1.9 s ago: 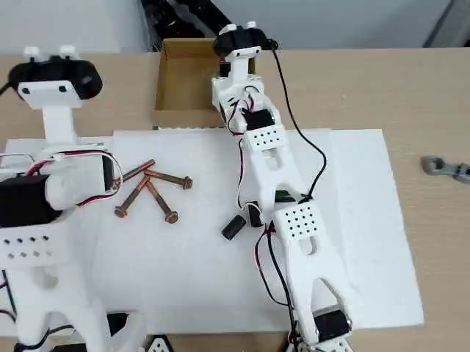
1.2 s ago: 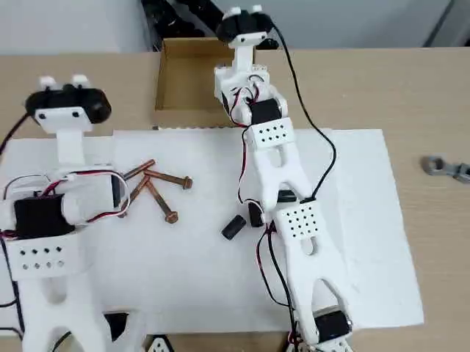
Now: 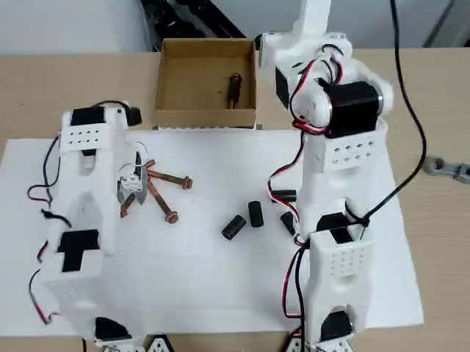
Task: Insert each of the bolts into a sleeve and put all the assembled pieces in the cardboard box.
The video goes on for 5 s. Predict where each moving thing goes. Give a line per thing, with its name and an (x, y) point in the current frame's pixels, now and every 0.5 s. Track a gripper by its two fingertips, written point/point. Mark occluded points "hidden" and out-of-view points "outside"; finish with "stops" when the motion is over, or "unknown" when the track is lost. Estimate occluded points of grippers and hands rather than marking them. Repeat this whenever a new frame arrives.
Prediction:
copper flange bolt: (162, 202) (162, 202) (162, 202) (162, 203) (164, 204) (156, 186) (167, 175) (175, 172) stops
left gripper: (121, 204)/(142, 205) (129, 201)/(150, 199) (143, 192)/(167, 188) (142, 203)/(168, 197) (148, 200)/(166, 198) (147, 187)/(160, 189) (161, 176)/(169, 184) (167, 171)/(177, 181) (158, 169)/(179, 165) (161, 185)/(184, 166) (160, 181)/(179, 161)
right gripper: (267, 66)/(295, 62) (277, 94)/(306, 90) (288, 146)/(316, 143) (288, 148)/(316, 147) (288, 148)/(316, 147) (288, 148)/(316, 147) (288, 148)/(316, 147) (288, 148)/(316, 147) (288, 149)/(316, 148) (285, 151)/(313, 150) (278, 155)/(306, 153)

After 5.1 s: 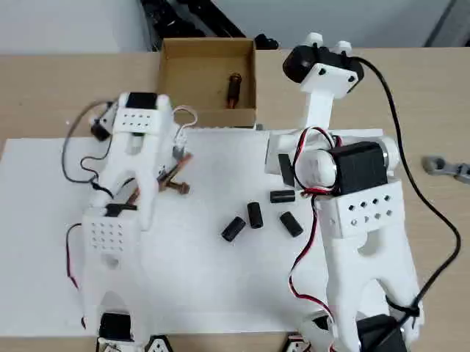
copper flange bolt: (173, 172) (167, 184) (167, 184) (167, 185) (169, 187) (170, 192) (167, 207) (170, 229) (172, 225) stops
left gripper: (159, 180)/(178, 161) (154, 160)/(173, 150) (145, 159)/(164, 158) (144, 193)/(163, 200) (149, 204)/(164, 212) (150, 200)/(160, 210) (151, 195)/(151, 209) (154, 216)/(151, 231) (155, 211)/(155, 225) (154, 213)/(161, 220) (155, 224)/(172, 218)

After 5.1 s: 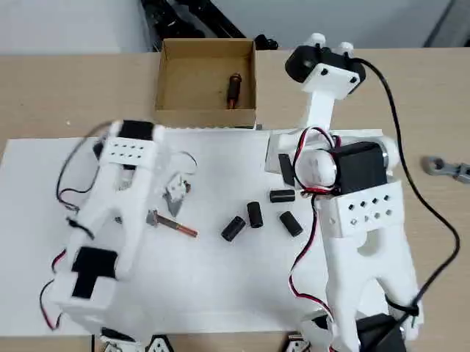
copper flange bolt: (172, 225) (171, 227) (168, 228) (166, 227) (165, 227) (166, 227) (159, 208) (149, 184) (134, 164) (133, 177) (132, 180)
left gripper: (155, 226)/(175, 217) (163, 233)/(177, 228) (162, 231)/(174, 228) (154, 230)/(172, 228) (151, 231)/(172, 228) (158, 228)/(170, 227) (153, 207)/(164, 207) (142, 181)/(156, 182) (125, 160)/(144, 163) (125, 172)/(143, 172) (123, 176)/(142, 177)
right gripper: (275, 155)/(303, 154) (275, 155)/(303, 154) (275, 155)/(303, 154) (268, 161)/(295, 159) (262, 169)/(289, 167) (261, 171)/(289, 169) (259, 183)/(285, 180) (258, 196)/(282, 193) (266, 202)/(291, 198) (271, 215)/(296, 208) (273, 221)/(297, 213)

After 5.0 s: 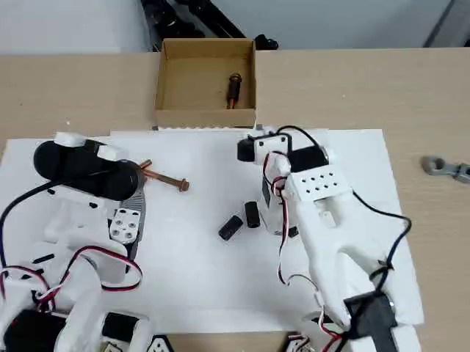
copper flange bolt: (132, 180) (132, 180) (132, 180) (132, 180) (132, 180) (126, 169) (120, 158) (130, 112) (162, 62) (187, 68) (212, 74)
black cylindrical sleeve: (288, 224) (288, 224) hidden hidden hidden hidden (289, 192) (262, 153) (203, 131) (220, 144) (237, 157)
left gripper: (123, 176)/(142, 177) (123, 176)/(142, 177) (123, 176)/(142, 177) (123, 176)/(142, 177) (123, 176)/(142, 177) (118, 167)/(137, 167) (112, 158)/(132, 158) (119, 109)/(146, 104) (148, 58)/(181, 54) (174, 66)/(206, 62) (201, 74)/(230, 70)
right gripper: (273, 221)/(297, 213) (273, 224)/(297, 216) (275, 231)/(298, 221) (278, 232)/(299, 222) (281, 229)/(295, 221) (279, 209)/(297, 203) (278, 189)/(298, 185) (250, 154)/(273, 148) (191, 133)/(214, 125) (207, 145)/(231, 137) (223, 158)/(247, 148)

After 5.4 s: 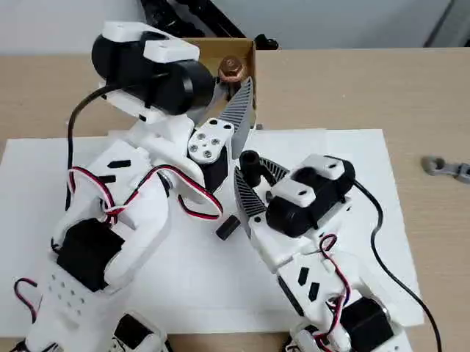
copper flange bolt: (232, 79) (239, 82) (245, 84) (250, 86) (252, 85) (254, 85) (257, 81) (259, 87) (260, 101) (270, 116) (269, 115)
black cylindrical sleeve: (250, 168) (257, 164) (263, 159) (267, 157) (267, 157) (267, 157) (267, 157) (267, 157) (269, 157) hidden hidden
left gripper: (222, 81)/(250, 77) (229, 83)/(257, 82) (236, 86)/(263, 87) (242, 87)/(268, 90) (244, 87)/(269, 91) (246, 87)/(270, 91) (250, 84)/(274, 86) (252, 90)/(276, 92) (252, 103)/(277, 105) (258, 112)/(286, 116) (240, 109)/(265, 115)
right gripper: (236, 168)/(260, 158) (242, 167)/(266, 153) (248, 165)/(273, 149) (252, 164)/(277, 147) (252, 164)/(277, 147) (253, 164)/(277, 147) (253, 164)/(277, 147) (253, 164)/(276, 146) (255, 163)/(278, 146) (256, 163)/(279, 146) (252, 150)/(274, 136)

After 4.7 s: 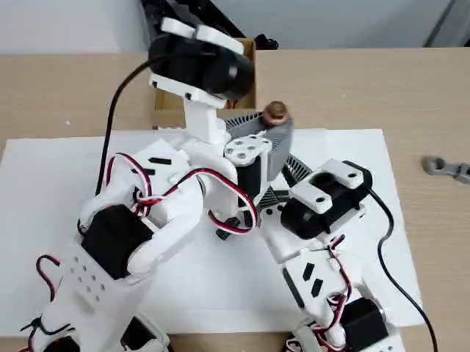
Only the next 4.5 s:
copper flange bolt: (275, 120) (265, 112) (255, 104) (248, 98) hidden hidden hidden hidden (242, 92) (243, 91)
black cylindrical sleeve: hidden hidden hidden (249, 109) hidden hidden hidden hidden hidden (244, 89)
left gripper: (263, 113)/(292, 120) (225, 106)/(247, 111) (187, 99)/(203, 103) (151, 101)/(163, 103) (121, 134)/(138, 137) (91, 167)/(112, 172) (89, 171)/(112, 174) (87, 175)/(111, 176) (105, 180)/(129, 177) (105, 190)/(127, 196)
right gripper: (256, 163)/(278, 147) (248, 141)/(272, 130) (241, 119)/(265, 113) (234, 101)/(258, 98) (231, 96)/(251, 93) (228, 92)/(243, 88) (228, 91)/(246, 86) (228, 89)/(249, 84) (242, 83)/(267, 77) (272, 125)/(303, 118)

